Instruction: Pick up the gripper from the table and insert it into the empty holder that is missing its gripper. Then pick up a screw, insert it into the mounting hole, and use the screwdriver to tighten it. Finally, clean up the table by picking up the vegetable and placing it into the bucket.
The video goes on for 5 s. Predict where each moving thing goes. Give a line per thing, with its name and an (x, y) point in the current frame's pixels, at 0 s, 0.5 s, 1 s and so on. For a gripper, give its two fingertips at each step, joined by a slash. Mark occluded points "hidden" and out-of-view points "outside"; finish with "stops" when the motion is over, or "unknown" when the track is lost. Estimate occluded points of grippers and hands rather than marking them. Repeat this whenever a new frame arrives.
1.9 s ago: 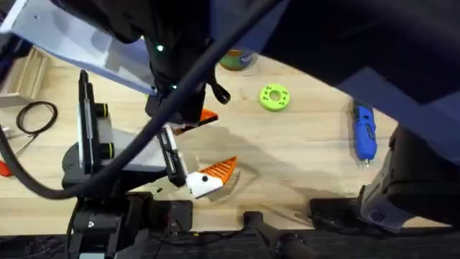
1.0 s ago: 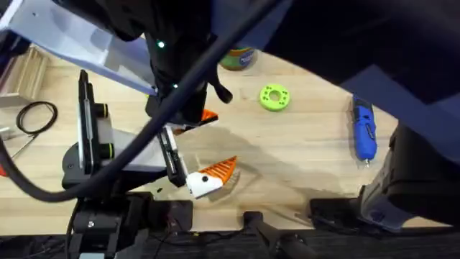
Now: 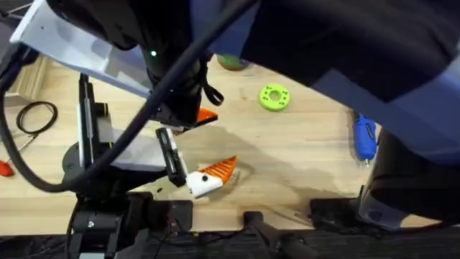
white and orange gripper finger part: (190, 119) (190, 119) (190, 119) (190, 119) (190, 119) (190, 119) (193, 124) (196, 130) (199, 137) stops
small black screw: hidden hidden hidden (183, 117) (183, 117) (183, 117) (185, 123) (187, 130) (190, 137) stops
left gripper: (218, 117)/(236, 156) (218, 117)/(236, 157) (218, 117)/(236, 157) (218, 117)/(236, 158) (218, 117)/(236, 158) (218, 117)/(236, 158) (221, 122)/(234, 152) (224, 128)/(231, 144) (227, 134)/(228, 137) stops
right gripper: (177, 116)/(188, 118) (189, 110)/(212, 105) (202, 103)/(235, 91) (214, 97)/(259, 78) (287, 96)/(340, 91) (318, 104)/(369, 106) (331, 106)/(379, 111) (341, 106)/(386, 114) (351, 106)/(392, 117) (347, 112)/(386, 119) (343, 118)/(380, 121)

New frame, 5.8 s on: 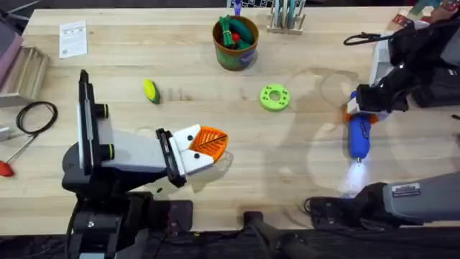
blue electric screwdriver: (359, 126) (368, 114) (358, 55) (310, 10) (253, 5) (231, 28) (204, 45) (201, 60) (190, 71) (179, 76) (177, 75)
right gripper: (348, 120)/(371, 122) (357, 106)/(379, 111) (363, 62)/(384, 68) outside outside (221, 1)/(235, 5) (194, 10)/(194, 31) (176, 41)/(188, 73) (167, 65)/(180, 101) (162, 72)/(171, 105) (161, 70)/(169, 104)

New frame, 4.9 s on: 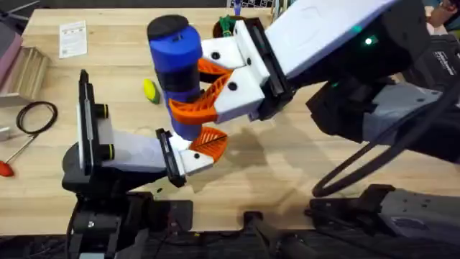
blue electric screwdriver: (178, 75) (173, 76) (174, 76) (174, 76) (174, 76) (174, 76) (173, 77) (168, 71) (156, 54) (167, 40) (272, 30)
right gripper: (162, 70)/(170, 104) (157, 70)/(165, 103) (157, 70)/(165, 103) (157, 70)/(165, 102) (157, 69)/(166, 102) (157, 69)/(166, 101) (157, 70)/(165, 102) (152, 62)/(159, 96) (141, 41)/(145, 79) (147, 4)/(146, 40) (255, 16)/(280, 13)

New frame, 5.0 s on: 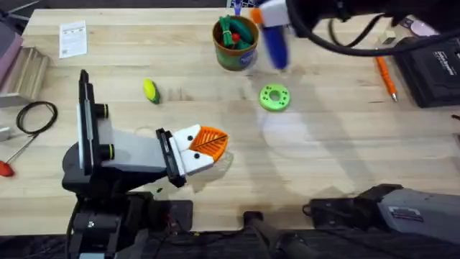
blue electric screwdriver: (272, 30) (339, 60) (350, 82) (343, 83) stops
white and orange gripper finger part: (199, 137) (199, 137) (199, 136) (195, 129) (188, 115) hidden hidden (99, 82) (121, 92) (129, 90) (135, 83)
small black screw: (190, 137) (190, 137) (189, 136) (186, 129) (180, 114) hidden hidden hidden hidden hidden hidden
left gripper: (227, 134)/(228, 137) (227, 134)/(228, 137) (227, 133)/(228, 138) (223, 127)/(231, 144) (207, 108)/(230, 144) (166, 93)/(199, 106) (130, 83)/(171, 76) (121, 93)/(157, 79) (138, 104)/(167, 92) (143, 100)/(160, 93) (147, 95)/(161, 90)
right gripper: (255, 16)/(280, 13) (323, 65)/(341, 53) (335, 89)/(352, 73) (327, 91)/(359, 68) (335, 56)/(375, 54) (333, 52)/(374, 53) stops

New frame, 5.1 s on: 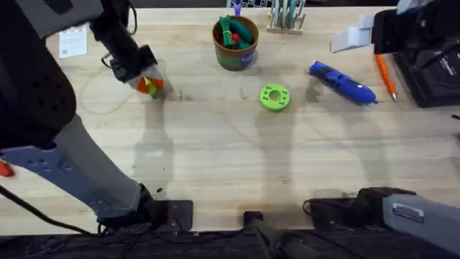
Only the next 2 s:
yellow and green toy corn: (152, 88) (195, 44) (233, 15) (244, 33) (247, 32)
white and orange gripper finger part: (137, 82) (182, 38) (221, 10) (221, 21) (208, 6)
left gripper: (147, 94)/(162, 89) (190, 47)/(204, 45) (227, 16)/(241, 16) (229, 28)/(255, 28) (220, 15)/(262, 14)

